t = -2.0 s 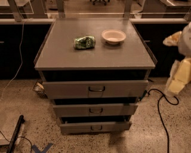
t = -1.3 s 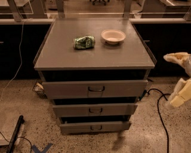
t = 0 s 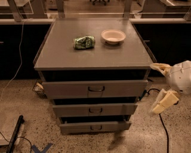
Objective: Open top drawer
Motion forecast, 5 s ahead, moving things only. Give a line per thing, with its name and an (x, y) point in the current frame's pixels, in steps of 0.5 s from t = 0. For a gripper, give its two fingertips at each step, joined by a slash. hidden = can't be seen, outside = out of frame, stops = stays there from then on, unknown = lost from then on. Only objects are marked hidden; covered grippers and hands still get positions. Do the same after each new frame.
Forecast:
white robot gripper with yellow fingers: (150, 66)/(152, 113) (146, 68)/(147, 111) (142, 69)/(143, 109) (138, 72)/(138, 109) (135, 76)/(134, 114) (131, 80)/(129, 117) (129, 79)/(125, 115) (127, 77)/(122, 111) (124, 71)/(119, 104) (122, 72)/(117, 104) (120, 74)/(115, 105)

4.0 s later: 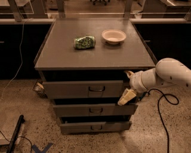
gray top drawer with metal handle: (95, 85) (95, 85) (95, 85) (95, 85) (95, 85) (95, 86) (95, 87) (95, 88) (95, 89) stops
white robot gripper with yellow fingers: (124, 71)/(119, 104) (122, 72)/(117, 104) (120, 74)/(115, 105) (120, 73)/(113, 104) (119, 72)/(111, 102) (117, 76)/(111, 96) (114, 79)/(111, 90) (113, 83)/(111, 92) (113, 83)/(111, 93) (113, 85)/(111, 93) (114, 86)/(112, 93)

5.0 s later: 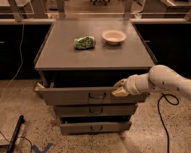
gray top drawer with metal handle: (95, 91) (95, 92) (95, 93) (95, 93) (95, 93) (95, 94) (95, 97) (95, 100) stops
white robot gripper with yellow fingers: (114, 86)/(112, 93) (115, 88)/(113, 95) (115, 88)/(113, 96) (117, 85)/(113, 99) (122, 77)/(115, 107) (119, 84)/(114, 102) (120, 93)/(117, 104) (120, 98)/(118, 106) (121, 96)/(118, 110) (122, 92)/(118, 114) (124, 87)/(118, 118)

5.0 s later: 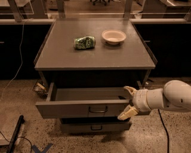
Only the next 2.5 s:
gray top drawer with metal handle: (95, 100) (95, 103) (95, 106) (95, 108) stops
white robot gripper with yellow fingers: (124, 87)/(118, 118) (125, 96)/(121, 119) (127, 106)/(124, 119) (128, 113)/(127, 120) stops

